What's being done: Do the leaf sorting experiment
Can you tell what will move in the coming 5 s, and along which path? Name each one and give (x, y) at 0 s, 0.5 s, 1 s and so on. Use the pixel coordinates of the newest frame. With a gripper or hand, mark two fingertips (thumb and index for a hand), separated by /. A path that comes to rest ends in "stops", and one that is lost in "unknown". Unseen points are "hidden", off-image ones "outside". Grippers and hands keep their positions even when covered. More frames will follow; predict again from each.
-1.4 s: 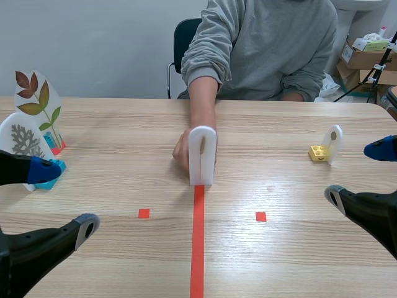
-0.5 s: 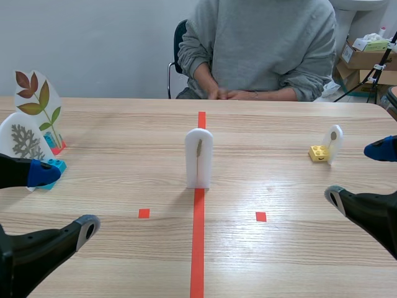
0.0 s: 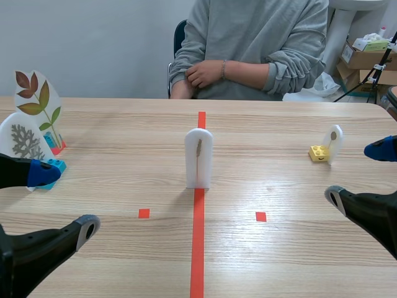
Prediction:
narrow white card with brown leaf on blue brick: (199, 158) (199, 158) (199, 158) (199, 158) (199, 158) (199, 158) (199, 158) (200, 158) (232, 141) (283, 115) (373, 131)
hand on the right: (193, 67)/(185, 74) (224, 79)/(221, 86) (254, 91)/(257, 97) (265, 96)/(269, 101) (261, 96)/(265, 102) (258, 96)/(261, 102) (247, 97)/(251, 103) (241, 98)/(245, 105) (235, 98)/(239, 105) (228, 97)/(230, 104) outside
robot's right gripper: (332, 193)/(366, 154) (332, 195)/(366, 156) (333, 202)/(368, 163) (311, 172)/(339, 128) (270, 162)/(290, 125) (201, 172)/(220, 141) (187, 170)/(201, 146) (197, 163)/(201, 155) (200, 160)/(201, 158) (274, 120)/(276, 119) (367, 132)/(370, 131)

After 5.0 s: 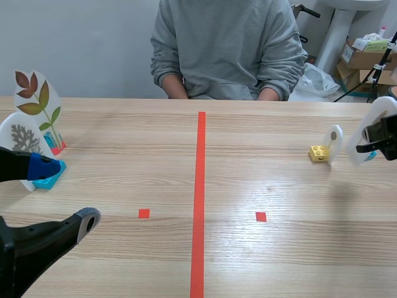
narrow white card with brown leaf on blue brick: (373, 131) (368, 142) (362, 154) (357, 165) stops
green compound leaf card on yellow brick: hidden hidden hidden hidden (187, 108) (176, 53) (188, 101) (198, 140) (198, 140) (196, 139) (194, 138)
hand on the left: outside outside outside outside outside (190, 73)/(192, 81) (201, 130)/(192, 135) (210, 176)/(192, 178) (211, 177)/(190, 178) (216, 180)/(185, 175) (225, 160)/(186, 158)
robot's right gripper: (367, 132)/(370, 131) (361, 156)/(364, 156) (353, 162)/(357, 162) (336, 164)/(374, 163) (337, 191)/(386, 185) outside (349, 179)/outside (304, 210)/(348, 158) (300, 205)/(344, 154) stops

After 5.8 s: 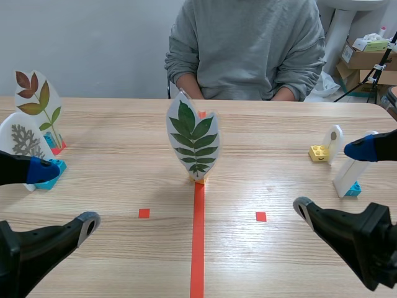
green compound leaf card on yellow brick: (194, 138) (194, 138) (194, 138) (194, 138) (194, 138) (196, 138) (194, 137) (117, 127) (29, 145) (14, 170) (15, 165)
hand on the left: outside outside outside outside outside outside outside outside (200, 86)/(197, 94) (177, 81)/(174, 88) (200, 97)/(208, 98)
robot's left gripper: (61, 174)/(96, 212) (94, 134)/(120, 171) (148, 122)/(167, 150) (187, 129)/(206, 156) (187, 133)/(201, 152) (193, 140)/(196, 143) (195, 144)/(195, 144) (115, 138)/(115, 138) (24, 152)/(24, 152) (5, 172)/(5, 172) outside/(26, 174)

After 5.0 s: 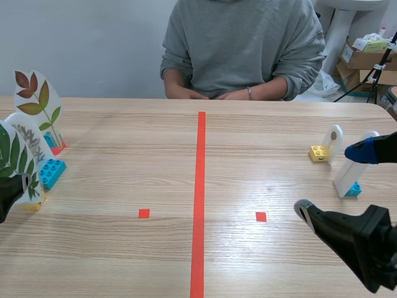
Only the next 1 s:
hand on the left: (200, 97)/(208, 98) (202, 62)/(201, 64) (208, 71)/(196, 80)
hand on the right: (216, 97)/(217, 102) (221, 91)/(221, 97) (236, 60)/(225, 63)
robot's left gripper: outside/(26, 174) outside/(7, 141) (5, 119)/(51, 171)

